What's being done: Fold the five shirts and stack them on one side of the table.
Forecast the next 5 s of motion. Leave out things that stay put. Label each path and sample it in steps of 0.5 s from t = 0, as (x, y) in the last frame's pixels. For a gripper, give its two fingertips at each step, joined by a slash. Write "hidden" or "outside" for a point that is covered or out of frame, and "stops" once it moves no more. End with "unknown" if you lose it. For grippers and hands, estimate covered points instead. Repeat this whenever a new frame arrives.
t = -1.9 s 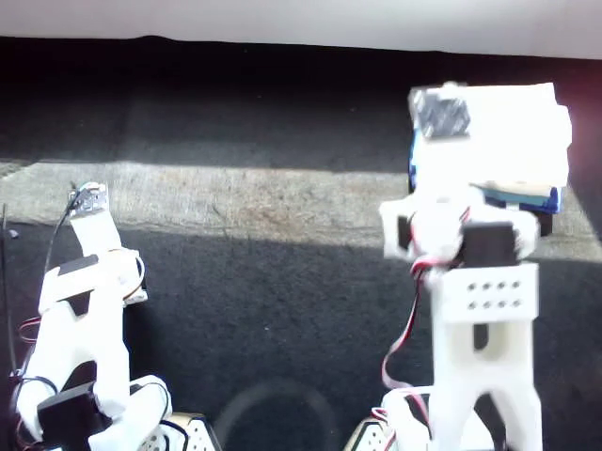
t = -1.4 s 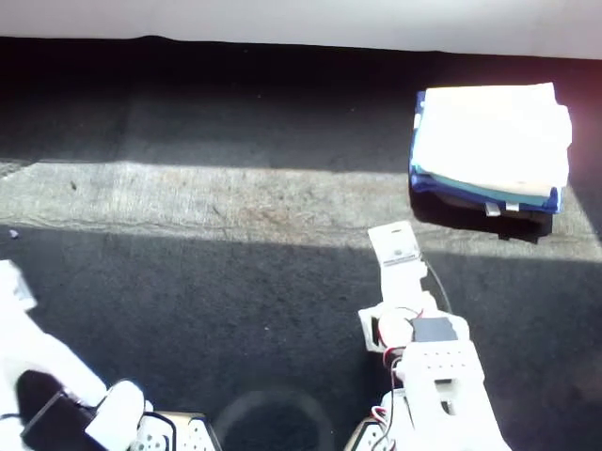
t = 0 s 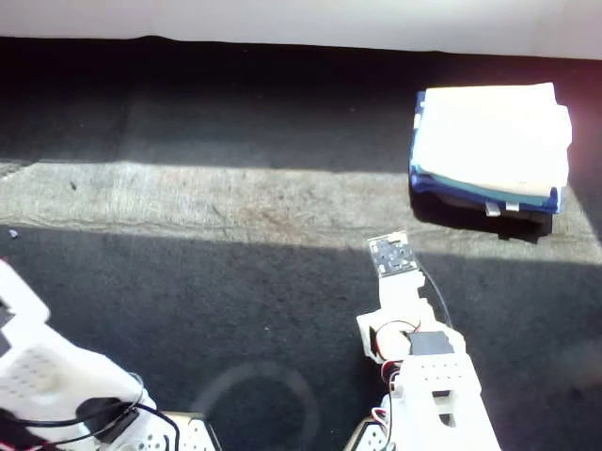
red T-shirt: hidden (23, 249) (114, 255) (170, 256) (170, 249) stops
left gripper: outside (112, 174)/(123, 176) (188, 184)/(206, 194) (208, 199)/(232, 211) (142, 218)/(176, 225) (75, 238)/(119, 240) (95, 257)/(137, 265) (135, 277)/(173, 294) (160, 291)/(194, 312) (168, 295)/(191, 309) (166, 298)/(176, 304)
right gripper: (391, 303)/(405, 301) (391, 303)/(405, 301) (391, 303)/(405, 301) (392, 297)/(407, 294) (395, 280)/(409, 277) (397, 263)/(412, 260) (398, 259)/(413, 256) (398, 259)/(413, 256) (398, 259)/(413, 256) (398, 259)/(413, 256) (397, 254)/(416, 251)

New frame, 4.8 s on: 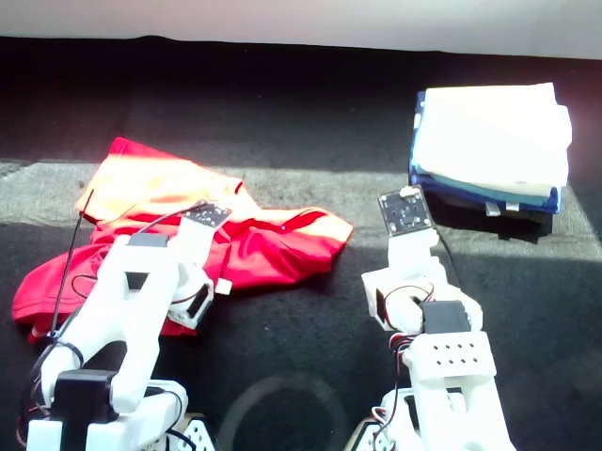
red T-shirt: (169, 245) (167, 243) (177, 241) (184, 239) (189, 237) (209, 220) (255, 194) (297, 177) (303, 177) (319, 183) (328, 193)
left gripper: (178, 297)/(187, 303) (149, 301)/(158, 306) (116, 301)/(126, 305) (103, 299)/(113, 303) (102, 297)/(112, 301) (122, 238)/(133, 242) (140, 161)/(151, 165) (125, 159)/(137, 164) (81, 158)/(95, 165) (70, 162)/(84, 169) (26, 156)/(41, 166)
right gripper: (398, 259)/(413, 256) (395, 245)/(420, 242) (339, 229)/(366, 224) (328, 214)/(350, 209) (346, 199)/(359, 196) (396, 149)/(408, 149) (461, 97)/(473, 98) (522, 71)/(536, 67) (550, 75)/(565, 65) (574, 58)/(590, 42) (594, 84)/(600, 66)

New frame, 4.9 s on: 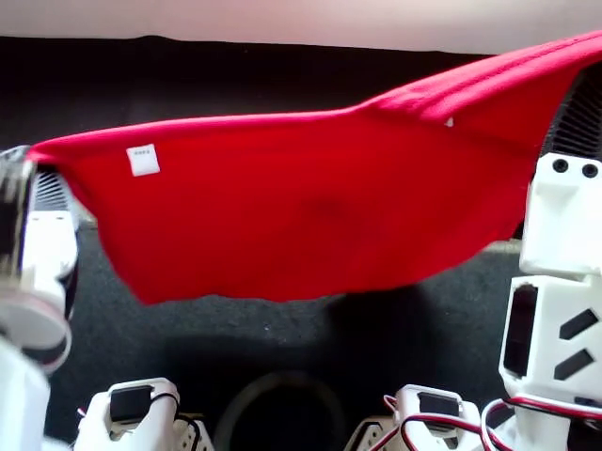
red T-shirt: (328, 185) (328, 224) (327, 254) (308, 234) (271, 211) (260, 205) (257, 221) (257, 224) (257, 237) (263, 248) (268, 259)
left gripper: (27, 153)/(42, 163) (18, 169)/(35, 180) (21, 185)/(38, 195) (59, 174)/(73, 181) (83, 124)/(95, 127) (95, 105)/(106, 109) (114, 150)/(125, 154) (104, 171)/(129, 179) (108, 159)/(119, 163) (116, 206)/(126, 211) (124, 253)/(133, 258)
right gripper: (594, 63)/(600, 46) (598, 167)/(600, 146) (599, 201)/(600, 181) (536, 89)/(550, 75) (417, 43)/(430, 37) (365, 36)/(376, 32) (330, 93)/(341, 89) (328, 91)/(341, 87) (349, 133)/(360, 130) (362, 176)/(373, 173) (374, 219)/(386, 216)

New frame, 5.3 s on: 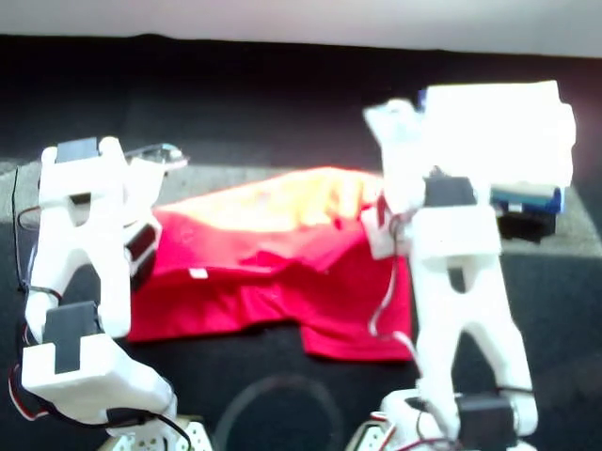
red T-shirt: (272, 266) (274, 268) (276, 271) (275, 272) (273, 272) (269, 275) (267, 268) (264, 259) (263, 253) (262, 248) (262, 248)
left gripper: (129, 281)/(137, 287) (133, 298)/(142, 303) (137, 316)/(147, 320) (136, 311)/(154, 321) (134, 303)/(166, 321) (129, 253)/(156, 271) (140, 226)/(157, 237) (135, 205)/(151, 207) (124, 190)/(148, 188) (113, 177)/(144, 171) (106, 180)/(132, 172)
right gripper: (382, 244)/(393, 241) (390, 278)/(402, 275) (399, 312)/(411, 309) (398, 315)/(417, 310) (395, 316)/(422, 307) (375, 260)/(403, 250) (349, 217)/(367, 212) (339, 199)/(354, 195) (334, 188)/(356, 183) (328, 188)/(354, 181) (321, 239)/(342, 230)

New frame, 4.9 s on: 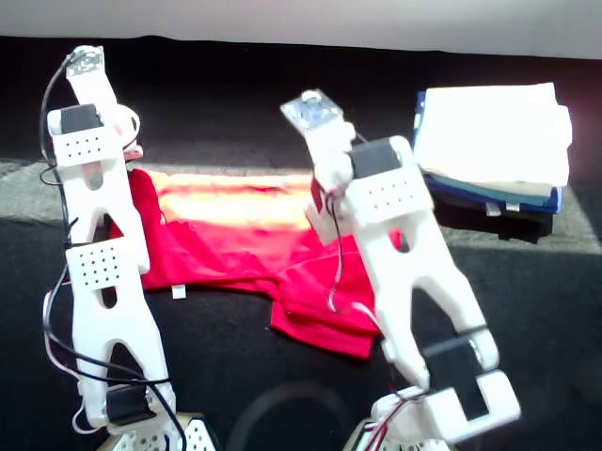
left gripper: (108, 172)/(134, 164) (96, 210)/(122, 203) (101, 220)/(122, 214) (105, 229)/(121, 226) (108, 235)/(120, 234) (103, 226)/(119, 225) (101, 207)/(132, 207) (126, 187)/(158, 186) (127, 202)/(159, 200) (122, 225)/(153, 224) (119, 244)/(149, 243)
right gripper: (317, 225)/(339, 215) (339, 297)/(357, 288) (339, 297)/(357, 288) (339, 297)/(357, 288) (339, 297)/(357, 288) (339, 297)/(357, 288) (339, 298)/(357, 288) (339, 301)/(357, 292) (336, 272)/(355, 264) (333, 235)/(352, 228) (336, 205)/(354, 200)

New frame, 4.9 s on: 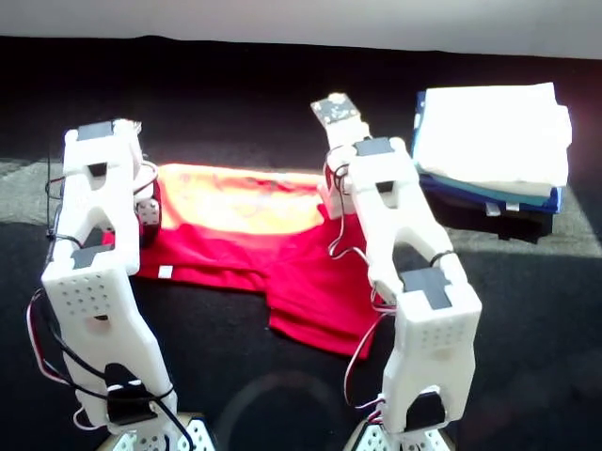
left gripper: (119, 243)/(149, 242) (119, 247)/(149, 247) (107, 232)/(137, 229) (112, 239)/(140, 236) (116, 246)/(143, 244) (119, 250)/(145, 248) stops
right gripper: (330, 206)/(350, 199) (358, 204)/(371, 201) (330, 179)/(355, 174) (319, 229)/(340, 220) (308, 278)/(325, 267) (307, 300)/(320, 289) (318, 285)/(327, 280) (323, 296)/(333, 290) (329, 318)/(340, 311) (333, 300)/(348, 291) (336, 240)/(357, 232)

